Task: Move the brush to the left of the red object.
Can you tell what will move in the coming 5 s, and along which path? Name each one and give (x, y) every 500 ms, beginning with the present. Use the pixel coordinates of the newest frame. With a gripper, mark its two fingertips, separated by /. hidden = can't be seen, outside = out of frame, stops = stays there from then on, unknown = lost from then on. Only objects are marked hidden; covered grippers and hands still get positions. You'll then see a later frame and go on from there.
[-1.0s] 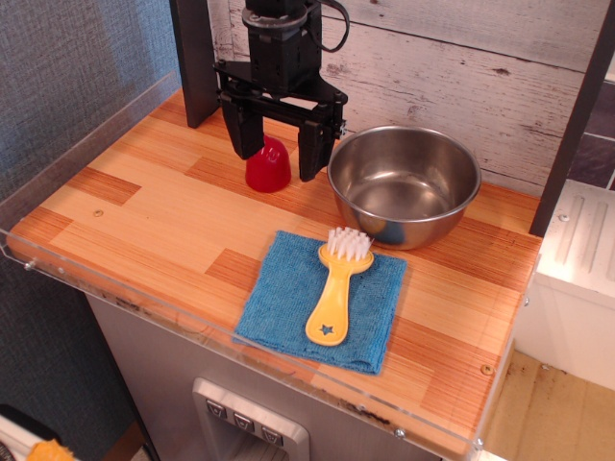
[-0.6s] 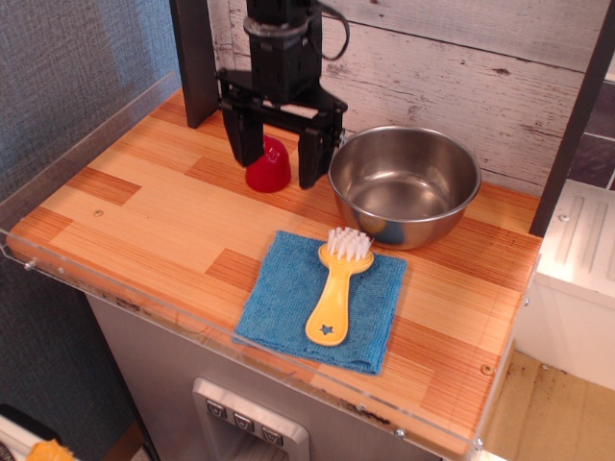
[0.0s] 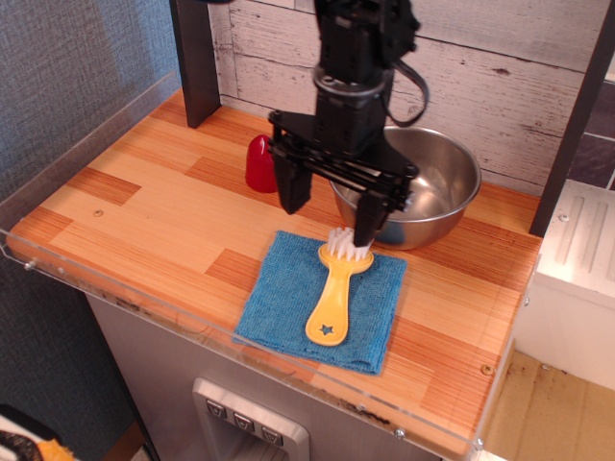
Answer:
yellow brush with white bristles: (337, 285) (337, 285) (337, 285) (338, 280) (335, 266) (324, 217) (275, 164) (233, 142) (219, 144) (209, 148) (204, 151)
blue cloth: (321, 302) (321, 302) (321, 302) (319, 297) (318, 289) stops
black robot gripper: (293, 211)/(362, 244) (306, 245)/(380, 273) (305, 268)/(376, 297) (313, 278)/(360, 297) (316, 279)/(345, 291) (305, 225)/(335, 236) (255, 171)/(284, 179) (217, 149)/(241, 155) (205, 147)/(225, 155) (181, 158)/(214, 166) (174, 154)/(222, 165)

